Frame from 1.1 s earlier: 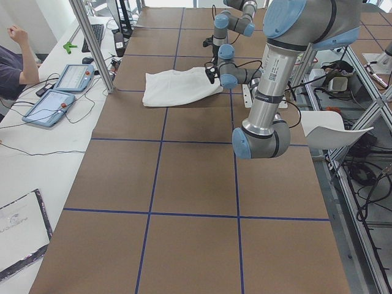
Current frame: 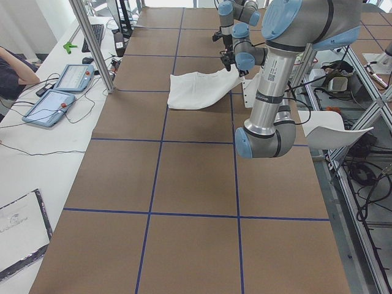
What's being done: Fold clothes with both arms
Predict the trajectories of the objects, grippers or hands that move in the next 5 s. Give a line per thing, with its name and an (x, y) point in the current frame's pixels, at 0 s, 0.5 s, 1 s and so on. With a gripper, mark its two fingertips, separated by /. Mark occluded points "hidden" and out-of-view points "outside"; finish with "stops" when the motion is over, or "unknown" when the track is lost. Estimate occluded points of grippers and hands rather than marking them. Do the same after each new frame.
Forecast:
white cloth garment: (200, 89) (197, 90) (194, 90) (192, 91) stops
robot's left gripper: (240, 77)/(239, 77) (221, 80)/(220, 80) (203, 81)/(203, 81) (191, 83)/(191, 83) (183, 88)/(183, 88) (181, 90)/(181, 90) (181, 90)/(180, 90) (180, 93)/(179, 91) (174, 98)/(168, 87) (163, 106)/(160, 93) (141, 130)/(144, 116)
robot's right gripper: (231, 64)/(232, 64) (216, 64)/(216, 64) (202, 63)/(202, 63) (193, 63)/(194, 63) (187, 68)/(187, 68) (184, 69)/(185, 69) (182, 72)/(182, 72) (178, 72)/(183, 70) (175, 71)/(185, 67) (168, 61)/(177, 57) (165, 38)/(168, 32)

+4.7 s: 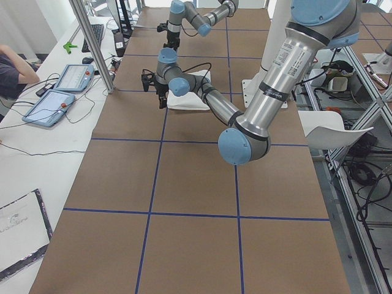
robot's left gripper: (157, 112)/(155, 98) (137, 141)/(141, 126) (134, 171)/(142, 154) (142, 188)/(151, 168) (149, 206)/(156, 185) (155, 219)/(163, 197) (157, 217)/(164, 195) (153, 212)/(162, 190) stops
robot's right gripper: (165, 54)/(172, 49) (167, 31)/(169, 25) (177, 13)/(176, 7) (187, 11)/(186, 6) (190, 11)/(190, 5) (192, 7)/(193, 2) (195, 4)/(197, 1) (197, 1)/outside (198, 3)/outside stops

